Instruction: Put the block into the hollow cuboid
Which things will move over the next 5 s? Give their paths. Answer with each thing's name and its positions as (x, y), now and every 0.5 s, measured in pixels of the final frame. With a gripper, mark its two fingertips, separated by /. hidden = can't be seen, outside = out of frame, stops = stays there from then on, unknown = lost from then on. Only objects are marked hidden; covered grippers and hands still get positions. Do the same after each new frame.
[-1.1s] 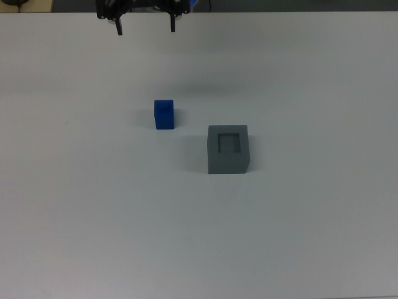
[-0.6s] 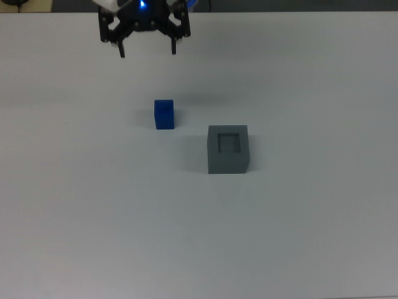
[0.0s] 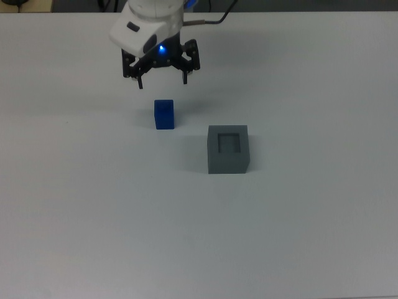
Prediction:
blue block: (164, 115) (164, 115) (164, 115) (162, 117) (176, 118) (200, 119) (217, 124) (227, 130) (231, 135) (234, 133) (235, 133)
gripper: (143, 86)/(184, 81) (147, 100)/(184, 95) (145, 106)/(180, 102) (152, 110)/(171, 107) (155, 112)/(175, 109) (187, 111)/(209, 110) (204, 116)/(226, 116) (219, 120)/(241, 120) (221, 126)/(243, 126) (226, 125)/(247, 125) (217, 123)/(257, 122)

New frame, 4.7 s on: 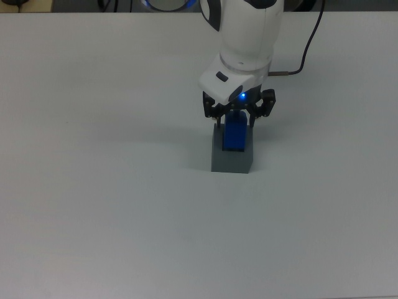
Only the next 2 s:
gripper: (222, 125)/(251, 124) (215, 122)/(256, 122) (183, 110)/(225, 114) (140, 98)/(183, 105) (141, 95)/(184, 99)

